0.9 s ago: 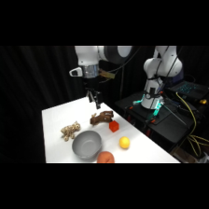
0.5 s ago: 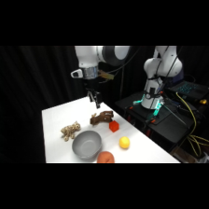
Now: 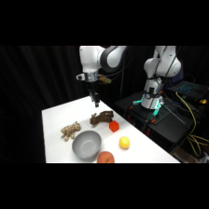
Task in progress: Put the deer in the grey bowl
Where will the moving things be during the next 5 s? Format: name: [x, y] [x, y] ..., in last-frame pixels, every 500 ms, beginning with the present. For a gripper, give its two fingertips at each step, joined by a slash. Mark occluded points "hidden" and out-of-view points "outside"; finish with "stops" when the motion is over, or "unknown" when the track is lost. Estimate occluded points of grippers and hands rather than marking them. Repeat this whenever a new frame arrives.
brown plush deer: [102, 118] [102, 118] [101, 118] [100, 118] [97, 114] [93, 108] [90, 109] [89, 123] [87, 137] [86, 141] [86, 142]
robot gripper: [97, 107]/[93, 101] [101, 113]/[98, 107] [100, 116]/[98, 111] [99, 119]/[99, 116] [97, 114]/[96, 112] [94, 108]/[92, 105] [91, 110]/[90, 107] [89, 124]/[88, 120] [87, 138]/[86, 134] [85, 142]/[84, 136] [85, 140]/[81, 130]

